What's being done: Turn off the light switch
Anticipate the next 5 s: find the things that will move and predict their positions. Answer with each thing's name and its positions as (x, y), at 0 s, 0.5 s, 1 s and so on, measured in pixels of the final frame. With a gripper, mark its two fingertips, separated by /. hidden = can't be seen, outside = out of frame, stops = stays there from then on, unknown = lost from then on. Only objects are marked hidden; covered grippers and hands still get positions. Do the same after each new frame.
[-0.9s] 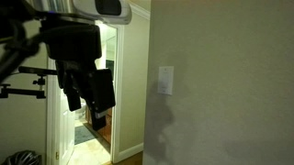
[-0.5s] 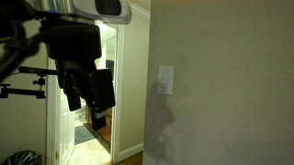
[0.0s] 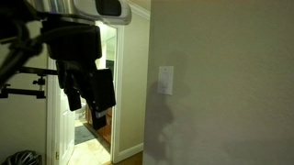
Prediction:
gripper: (100, 128)/(77, 111) (124, 113)/(100, 105) (141, 103)/(121, 97) (143, 100)/(126, 94) (143, 100)/(127, 93) (150, 93)/(136, 88) (162, 90)/(154, 88) (167, 82)/(166, 82) (167, 84)/(166, 83) (165, 82)/(165, 82) (165, 81)/(164, 81)

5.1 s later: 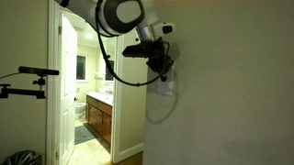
gripper: (165, 81)/(164, 80) (165, 84)/(164, 83) (165, 85)/(164, 85) (166, 85)/(165, 84) (167, 84)/(166, 84) (168, 85)/(167, 85) (168, 85)/(167, 85) (168, 85)/(167, 85) (166, 86)/(165, 85) (151, 93)/(144, 90) (137, 109)/(126, 100)

